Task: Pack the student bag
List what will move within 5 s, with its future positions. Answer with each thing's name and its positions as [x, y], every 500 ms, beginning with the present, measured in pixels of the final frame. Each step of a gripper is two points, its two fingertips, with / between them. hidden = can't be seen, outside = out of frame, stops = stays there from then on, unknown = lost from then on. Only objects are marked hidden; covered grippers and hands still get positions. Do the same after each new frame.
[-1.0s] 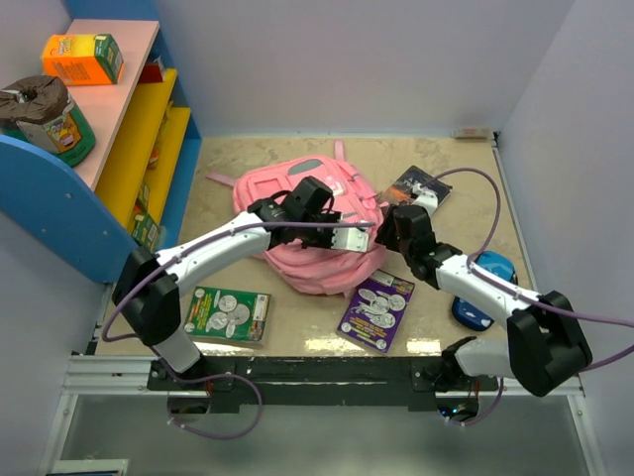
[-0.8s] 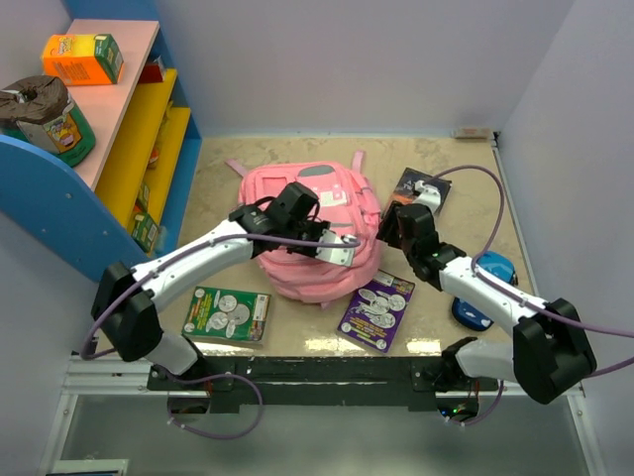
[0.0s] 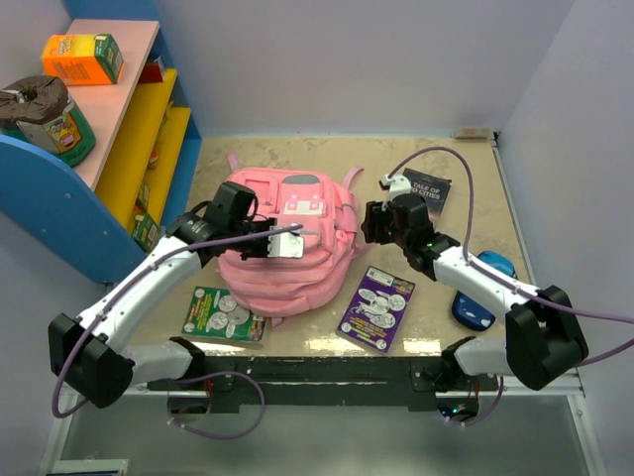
pink backpack: [289, 241] [279, 243] [269, 244] [259, 246] [249, 248] stops
robot's left gripper: [276, 244]/[276, 245] [261, 237]/[261, 238] [228, 224]/[228, 225] [230, 237]/[230, 238] [232, 243]/[232, 243] stops
robot's right gripper: [362, 227]/[378, 223] [339, 247]/[355, 237] [327, 257]/[342, 247] [318, 268]/[331, 256] [315, 261]/[323, 252] [316, 258]/[320, 254] [319, 255]/[319, 255] [318, 257]/[318, 257] [320, 261]/[333, 253] [317, 262]/[324, 257] [319, 260]/[320, 260]

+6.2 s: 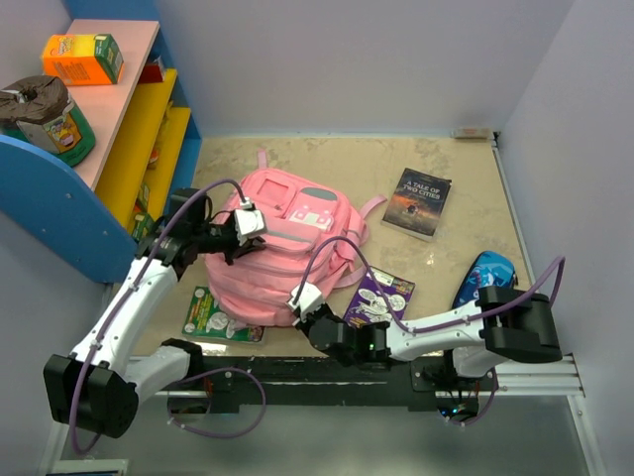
pink backpack: [284, 247] [278, 241] [264, 230] [258, 234] [265, 229] [268, 224] [269, 218] [277, 220] [272, 222] stops
robot's left gripper: [265, 244]/[266, 244] [264, 239]/[265, 240] [260, 221]/[260, 221] [268, 233]/[268, 234] [272, 230]/[272, 230] [275, 231]/[275, 231] [279, 219]/[279, 219] [284, 213]/[284, 213] [285, 212]/[296, 221] [277, 221]/[289, 246] [267, 240]/[272, 266]
robot's right gripper: [297, 309]/[297, 309] [294, 312]/[294, 312] [306, 273]/[306, 273] [316, 268]/[316, 267] [315, 284]/[316, 283] [296, 286]/[296, 286] [288, 282]/[289, 282] [314, 266]/[314, 266] [329, 269]/[329, 269] stops

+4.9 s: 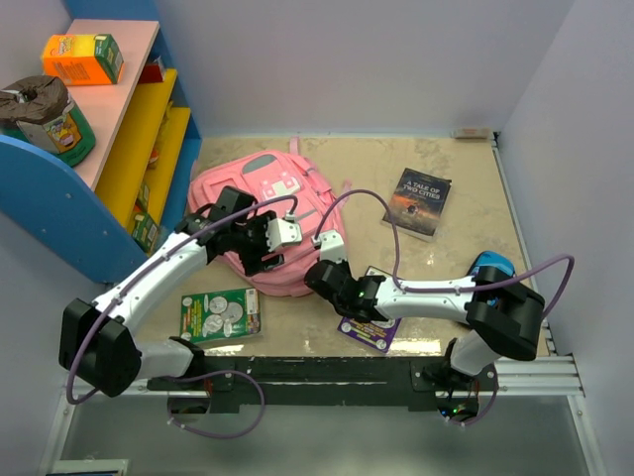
pink backpack: [268, 222] [268, 222] [271, 221] [274, 220] [277, 219] [279, 220] [282, 220] [286, 219] [292, 217] [292, 216] [285, 216]
robot's left gripper: [268, 241]/[272, 268] [266, 245]/[269, 261] [266, 254]/[267, 257] [272, 238]/[272, 239] [271, 230]/[272, 230] [275, 225]/[276, 225] [279, 228]/[279, 228] [287, 235]/[287, 235] [287, 229]/[288, 229] [281, 223]/[282, 223] [280, 224]/[280, 224]
robot's right gripper: [329, 273]/[330, 273] [329, 274]/[329, 274] [328, 274]/[328, 274] [330, 273]/[330, 273] [313, 284]/[314, 284] [304, 285]/[304, 285] [324, 271]/[324, 271] [288, 309]/[288, 309] [284, 296]/[293, 290] [304, 273]/[330, 266] [327, 246]/[349, 246]

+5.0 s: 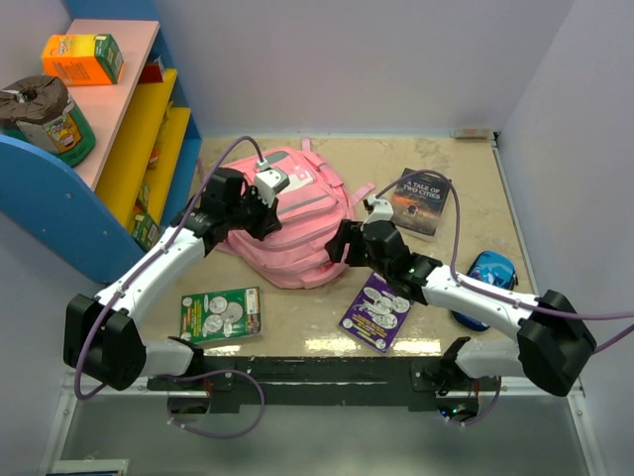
pink backpack: [284, 216] [284, 216] [281, 213] [282, 211] [290, 212] [311, 210] [314, 206] [307, 205] stops
robot's left gripper: [280, 224]/[280, 224] [281, 225]/[281, 225] [276, 193]/[290, 209] [280, 256]/[283, 263] [287, 284]/[289, 290] [272, 249]/[275, 254] [277, 242]/[284, 252] [273, 251]/[285, 263] [270, 248]/[281, 256] [268, 245]/[282, 254] [269, 247]/[278, 251]
robot's right gripper: [326, 246]/[348, 246] [320, 245]/[328, 246] [314, 234]/[315, 234] [325, 216]/[325, 216] [325, 225]/[325, 225] [322, 233]/[323, 233] [296, 235]/[296, 236] [291, 232]/[291, 232] [286, 232]/[287, 232] [285, 231]/[285, 231] [283, 235]/[283, 235]

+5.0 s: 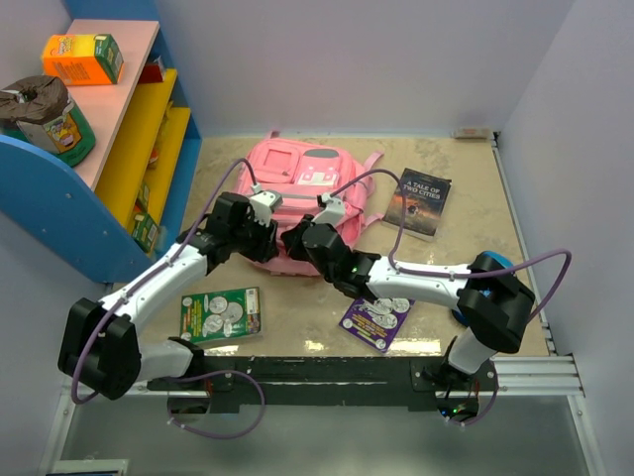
pink backpack: [303, 205] [301, 206] [299, 205] [310, 207] [312, 209] [305, 206] [310, 206] [328, 213] [327, 215] [323, 217] [320, 219]
robot's left gripper: [269, 247]/[277, 251] [268, 248]/[268, 248] [257, 246]/[257, 246] [255, 246]/[256, 247] [244, 242]/[244, 242] [232, 239]/[232, 239] [230, 232]/[230, 232] [192, 225]/[192, 225] [253, 213]/[265, 233] [278, 207]/[290, 239] [290, 207]/[299, 241]
robot's right gripper: [283, 235]/[283, 235] [286, 234]/[286, 234] [289, 231]/[289, 231] [298, 233]/[299, 233] [297, 236]/[297, 236] [289, 236]/[290, 236] [303, 237]/[303, 237] [340, 249]/[340, 249] [326, 240]/[327, 240] [316, 238]/[316, 238] [307, 240]/[307, 240]

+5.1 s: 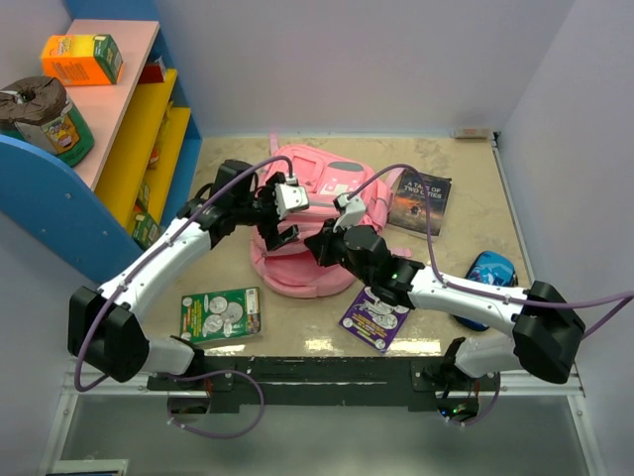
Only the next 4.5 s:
pink backpack: [319, 219] [320, 220] [315, 217] [296, 210] [290, 215] stops
dark book, A Tale of Two Cities: [420, 204] [420, 204] [420, 204] [420, 204] [418, 204] [415, 202] [406, 197] [402, 197] stops
robot's left gripper: [289, 203]/[298, 237] [293, 203]/[298, 238] [304, 225]/[304, 226] [284, 204]/[285, 205] [282, 216]/[282, 217] [282, 218]/[282, 219] [281, 220]/[282, 221] stops
robot's right gripper: [306, 240]/[306, 240] [306, 244]/[306, 244] [311, 241]/[311, 241] [364, 187]/[395, 196] [427, 205]/[455, 220] [434, 205]/[441, 208] [427, 204]/[427, 204] [417, 189]/[432, 198] [408, 192]/[430, 206] [416, 198]/[424, 204]

